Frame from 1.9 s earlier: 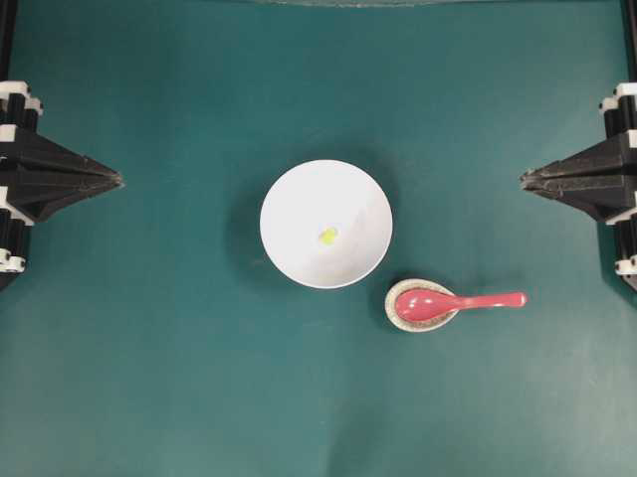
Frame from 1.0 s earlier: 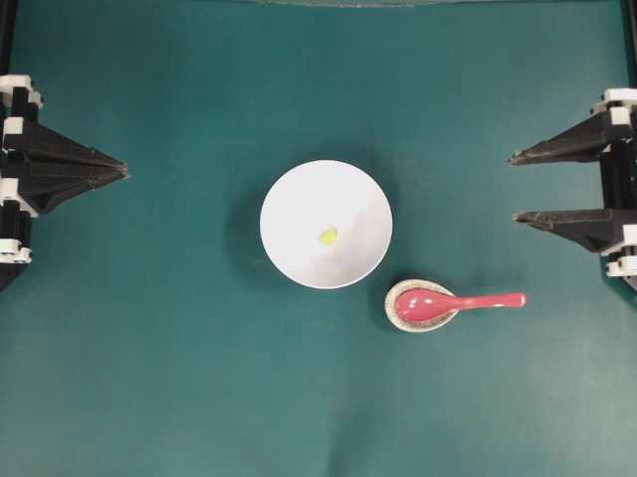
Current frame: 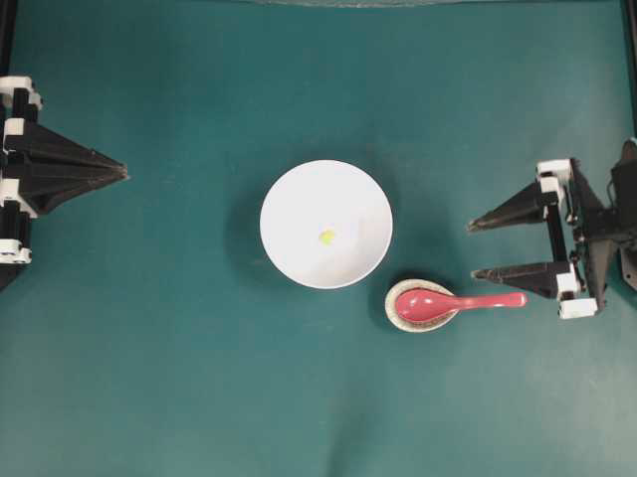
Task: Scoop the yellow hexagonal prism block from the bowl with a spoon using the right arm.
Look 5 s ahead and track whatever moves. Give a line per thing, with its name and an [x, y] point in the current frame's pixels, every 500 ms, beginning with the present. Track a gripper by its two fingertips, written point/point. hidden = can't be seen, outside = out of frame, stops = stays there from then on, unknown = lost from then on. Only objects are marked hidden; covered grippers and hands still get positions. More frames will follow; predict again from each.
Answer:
robot's left gripper: [120, 154]/[120, 168] [120, 155]/[120, 168] [120, 154]/[119, 167] [120, 154]/[119, 167] [120, 154]/[119, 167] [120, 154]/[119, 168] [120, 154]/[119, 168] [120, 154]/[120, 168] [119, 154]/[118, 167] [118, 153]/[117, 167] [106, 151]/[105, 164]
robot's right gripper: [486, 284]/[476, 216] [480, 316]/[471, 252] [474, 331]/[466, 270] [475, 332]/[467, 272] [475, 330]/[469, 272] [476, 327]/[469, 277] [476, 326]/[470, 280] [474, 320]/[470, 287] [487, 322]/[481, 293] [488, 313]/[482, 283] [484, 308]/[479, 278]

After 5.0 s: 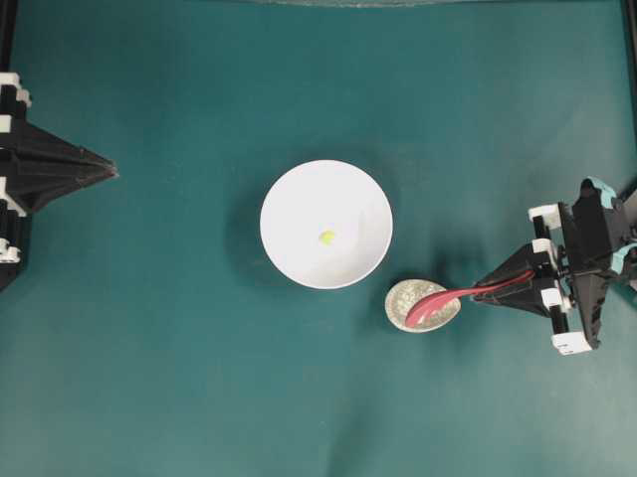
red soup spoon: [460, 298] [456, 292] [451, 296] [449, 301] stops
robot's right gripper: [483, 307]/[479, 278] [477, 299]/[476, 271] [474, 304]/[473, 276] [474, 315]/[472, 263] [470, 313]/[468, 260] [469, 312]/[466, 256] [471, 331]/[465, 275] [470, 331]/[465, 276] [470, 329]/[466, 275] [470, 320]/[467, 284] [470, 321]/[467, 285]

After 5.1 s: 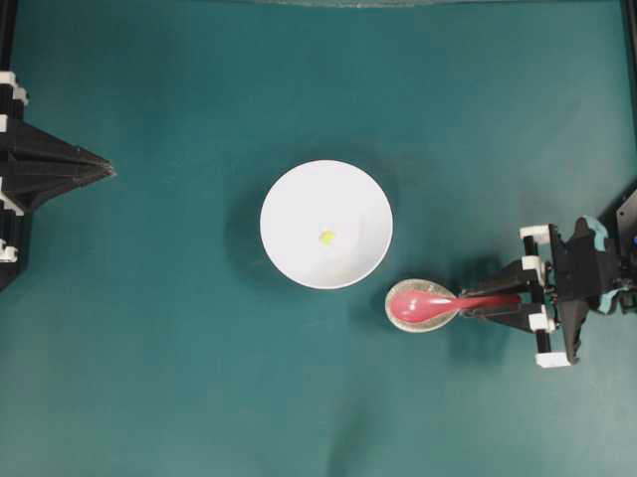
red soup spoon: [448, 305] [450, 282] [447, 252] [442, 217] [424, 210] [420, 214] [450, 228] [453, 236] [443, 234] stops
robot's right gripper: [472, 321]/[469, 285] [478, 306]/[475, 269] [476, 266]/[474, 228] [464, 227]/[466, 192] [444, 221]/[446, 186] [441, 225]/[443, 190] [470, 235]/[470, 200] [483, 272]/[480, 237] [482, 271]/[480, 236] [461, 222]/[470, 197] [434, 211]/[452, 194]

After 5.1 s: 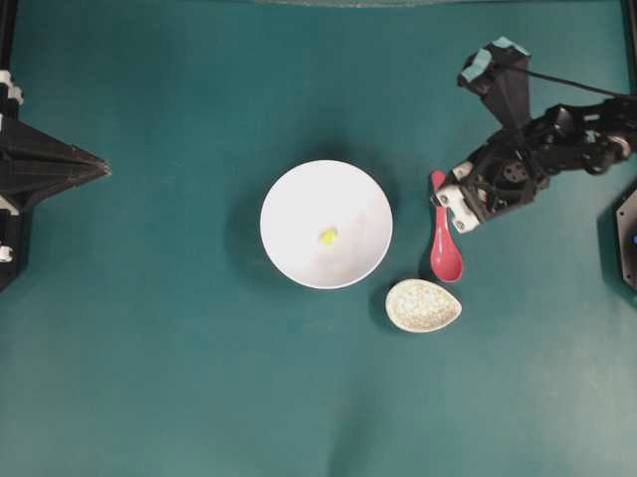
red soup spoon: [445, 234] [445, 234] [445, 234] [445, 234] [445, 234] [445, 234] [447, 232] [447, 225] [447, 230] [447, 246] [439, 256]
robot's right gripper: [432, 208]/[451, 193] [439, 186]/[483, 167] [430, 182]/[484, 169] [426, 182]/[481, 172] [423, 191]/[476, 181] [416, 196]/[466, 186] [425, 194]/[456, 188] [422, 182]/[454, 175] [423, 184]/[454, 176] [420, 205]/[452, 196] [415, 214]/[447, 207]

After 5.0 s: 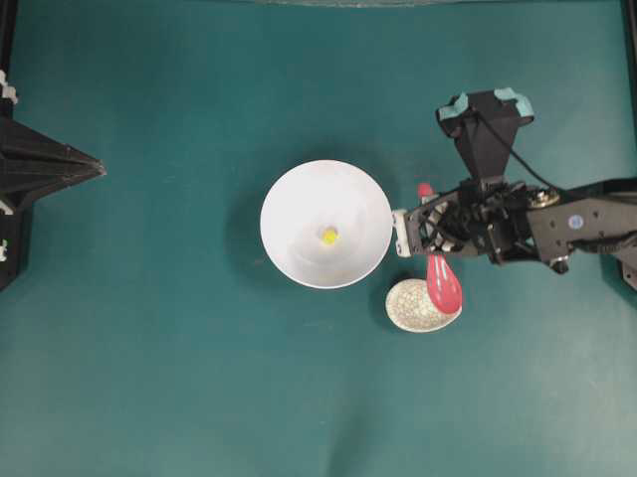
red soup spoon: [439, 256] [439, 270] [433, 275] [429, 297] stops
robot's right gripper: [415, 215]/[447, 209] [418, 230]/[451, 223] [408, 234]/[440, 227] [393, 238]/[443, 225] [390, 238]/[444, 223] [401, 247]/[451, 222] [403, 275]/[426, 217] [422, 276]/[410, 217] [434, 269]/[407, 222] [455, 255]/[411, 234] [450, 261]/[402, 256]

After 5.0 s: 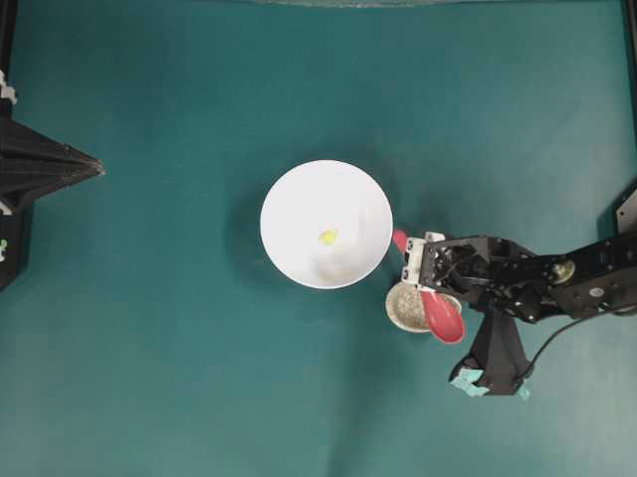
red soup spoon: [431, 294] [431, 294] [431, 294] [426, 295] [422, 296] [425, 297] [431, 299] [438, 303] [448, 313] stops
robot's right gripper: [449, 262]/[401, 257] [438, 266]/[391, 268] [436, 266]/[389, 271] [428, 263]/[397, 267] [433, 263]/[404, 263] [446, 272]/[418, 261] [458, 277]/[439, 250] [473, 299]/[463, 264] [488, 319]/[482, 284] [494, 319]/[492, 282] [497, 330]/[495, 269]

